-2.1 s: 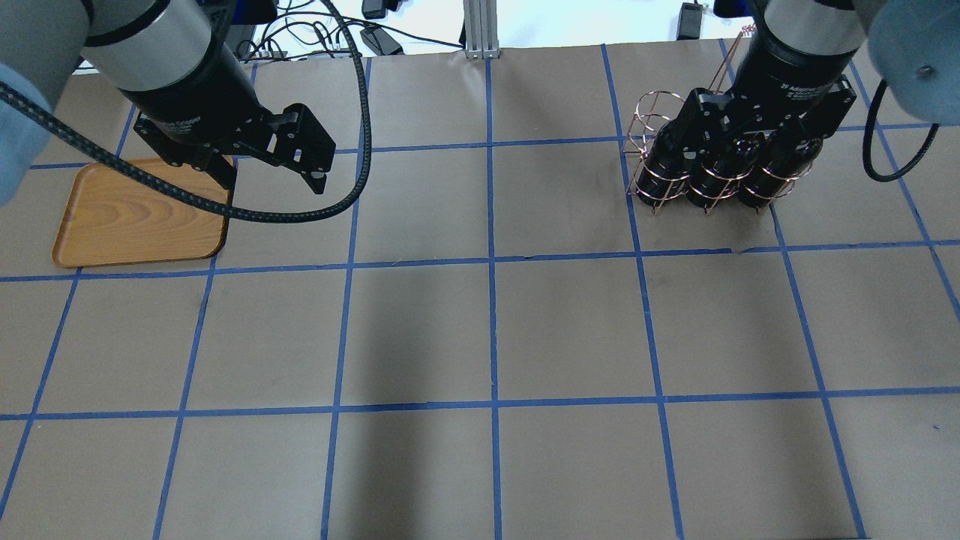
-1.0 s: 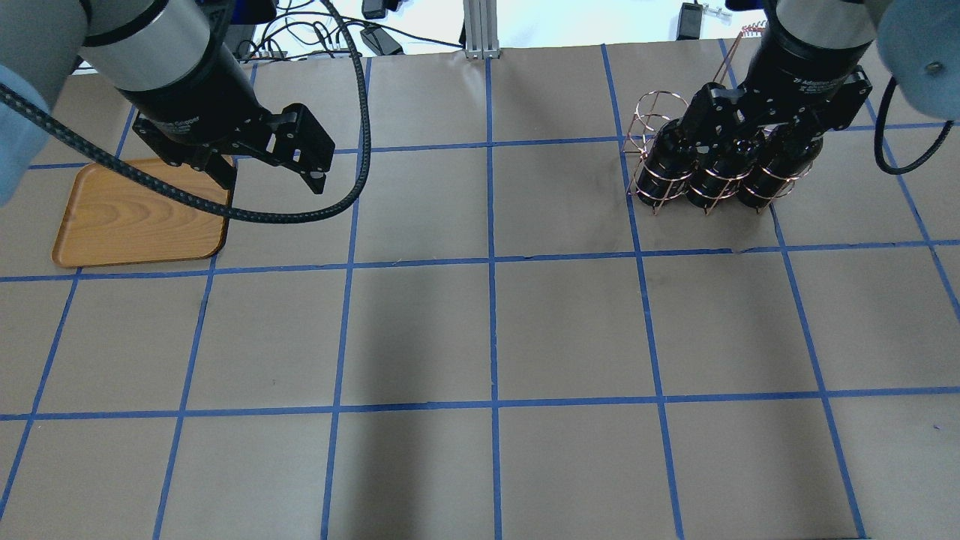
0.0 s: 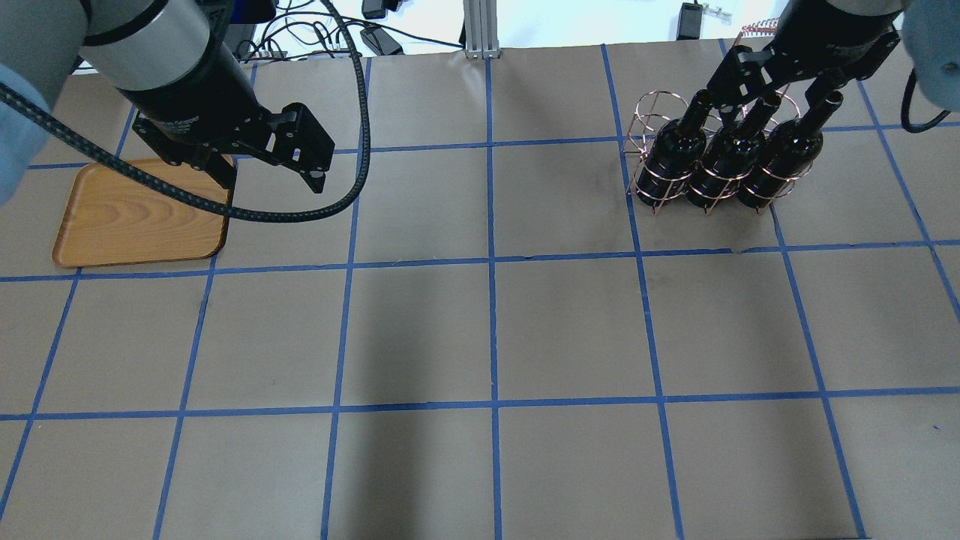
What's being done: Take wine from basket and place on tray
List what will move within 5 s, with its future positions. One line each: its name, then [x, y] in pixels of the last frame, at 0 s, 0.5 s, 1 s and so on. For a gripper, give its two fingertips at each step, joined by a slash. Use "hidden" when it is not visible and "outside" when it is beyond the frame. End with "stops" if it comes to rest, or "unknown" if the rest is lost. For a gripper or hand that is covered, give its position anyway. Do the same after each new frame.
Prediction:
dark wine bottle: [732, 153] [732, 153] [732, 153] [732, 153] [732, 153] [732, 153] [732, 153] [732, 153] [732, 153] [736, 143] [747, 128]
robot's right gripper: [726, 119]/[808, 105] [768, 109]/[836, 93] [742, 110]/[802, 97] [736, 120]/[790, 108] [740, 127]/[788, 117] [746, 127]/[790, 117] [749, 125]/[780, 119] [752, 123]/[774, 119] [752, 121]/[775, 118] [758, 110]/[780, 105] [771, 91]/[795, 86]

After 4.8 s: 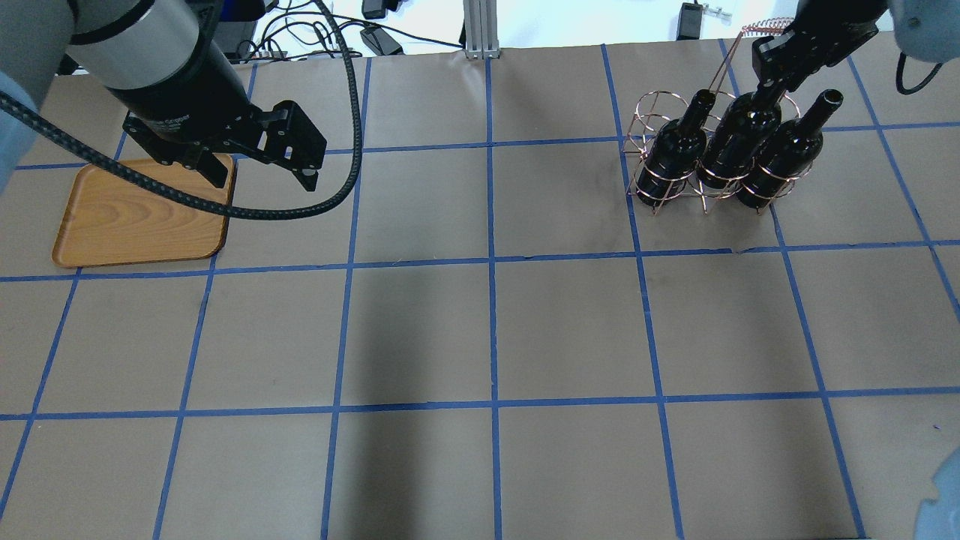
dark wine bottle: [744, 131] [753, 121] [738, 133] [719, 148] [700, 158] [594, 190] [523, 214] [472, 233] [459, 254] [457, 262] [456, 262]
robot's left gripper: [227, 179]/[310, 182] [226, 180]/[309, 182] [225, 180]/[309, 182] [223, 179]/[307, 182] [206, 178]/[291, 182] [196, 177]/[284, 182] [192, 176]/[280, 182] [191, 175]/[279, 181] [190, 176]/[279, 181] [192, 178]/[280, 183] [199, 181]/[286, 185]
robot's right gripper: [768, 93]/[791, 88] [784, 92]/[809, 86] [800, 97]/[828, 91] [768, 110]/[795, 105] [697, 127]/[725, 124] [575, 160]/[602, 159] [476, 203]/[501, 203] [448, 212]/[472, 214] [444, 233]/[467, 235] [435, 241]/[472, 242] [439, 210]/[511, 215]

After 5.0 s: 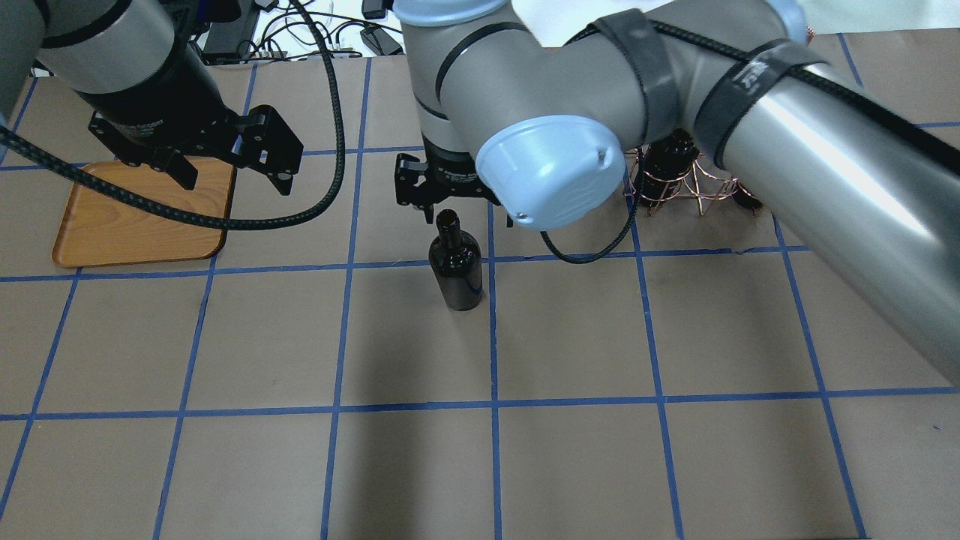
robot's left gripper: [199, 181]/[286, 185] [237, 195]/[323, 190] [343, 216]/[421, 207] [395, 223]/[467, 214] [400, 211]/[469, 204] [410, 218]/[473, 211] [415, 222]/[469, 216] [413, 231]/[467, 225] [420, 233]/[464, 228] [433, 235]/[465, 231] [444, 235]/[467, 231]
robot's right gripper: [437, 212]/[510, 217] [529, 148]/[604, 152] [597, 120]/[672, 121] [615, 128]/[691, 127] [618, 138]/[694, 135] [618, 144]/[695, 140] [614, 147]/[690, 138] [616, 151]/[693, 141] stops

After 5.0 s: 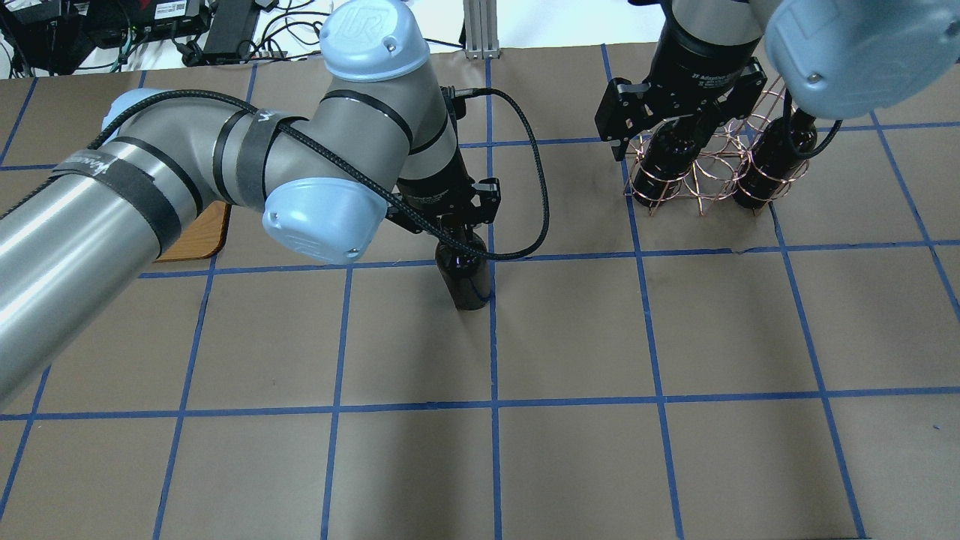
dark wine bottle: [462, 262] [446, 249] [372, 217] [199, 199] [119, 166] [107, 161] [105, 163] [103, 164] [103, 165] [108, 169] [111, 171]
robot's left gripper: [444, 235]/[467, 232] [416, 211]/[439, 207] [303, 168]/[328, 166] [146, 156]/[169, 158] [63, 120]/[85, 123] [46, 111]/[67, 113] [52, 121]/[72, 122] [54, 125]/[74, 126] [54, 127]/[74, 128] [47, 127]/[79, 129] [20, 111]/[62, 114]

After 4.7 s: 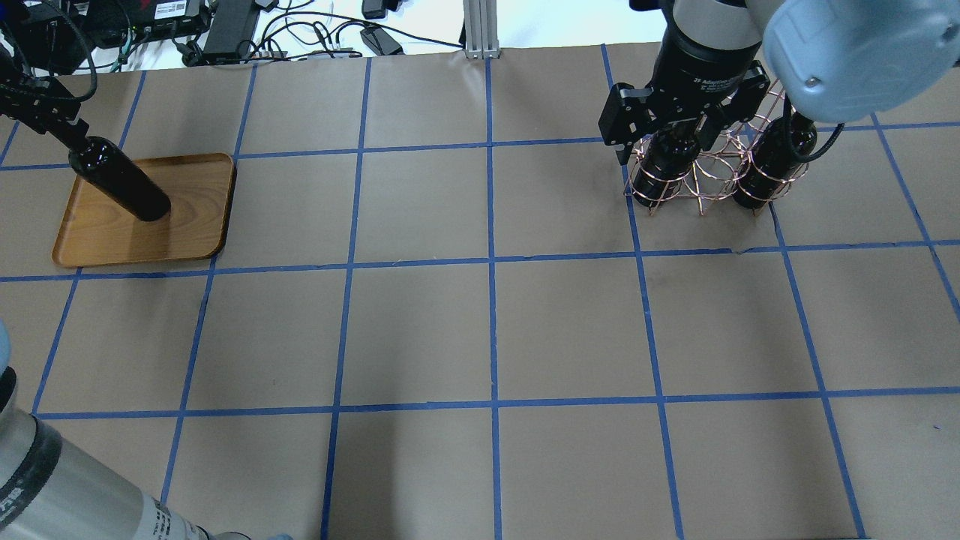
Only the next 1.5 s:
robot's left gripper: [42, 124]/[78, 126] outside/[41, 105] [22, 83]/[77, 90] [172, 113]/[232, 117]

